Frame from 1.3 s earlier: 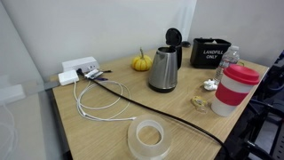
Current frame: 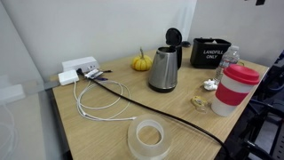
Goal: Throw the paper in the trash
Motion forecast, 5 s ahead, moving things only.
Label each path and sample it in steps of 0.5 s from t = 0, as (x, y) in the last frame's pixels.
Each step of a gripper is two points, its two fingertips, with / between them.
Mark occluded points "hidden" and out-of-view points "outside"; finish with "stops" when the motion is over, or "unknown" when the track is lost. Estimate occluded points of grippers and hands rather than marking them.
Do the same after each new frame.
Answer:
crumpled white paper: (210, 85) (210, 85) (210, 85) (210, 85) (210, 85) (210, 85) (210, 85) (210, 85) (211, 85) (211, 85) (210, 76)
gripper: (258, 5)/outside (250, 19)/(240, 16) (235, 35)/(225, 35) (235, 35)/(225, 34) (218, 47)/(208, 49) (213, 68)/(206, 74) (214, 75)/(208, 82) (212, 79)/(207, 85) (209, 80)/(206, 83) (209, 81)/(208, 82) (206, 73)/(206, 73)

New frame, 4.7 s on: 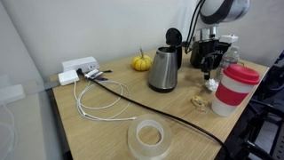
crumpled white paper: (212, 85) (208, 67) (212, 48) (217, 29) (221, 23) (224, 29) (225, 32) (220, 38) (216, 42) (214, 45) (213, 45)
gripper: (207, 79)/(207, 79) (205, 62)/(205, 62) (206, 23)/(206, 23) (218, 8)/(218, 8) (227, 20)/(226, 20) (229, 27)/(228, 26) (228, 26)/(228, 26) (222, 31)/(222, 31) (216, 39)/(216, 39) (217, 41)/(216, 41) (221, 41)/(212, 39)

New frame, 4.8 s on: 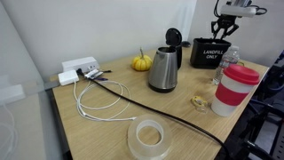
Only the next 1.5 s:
gripper: (220, 41)/(214, 40) (223, 38)/(209, 36) (219, 38)/(205, 35) (218, 37)/(205, 34)

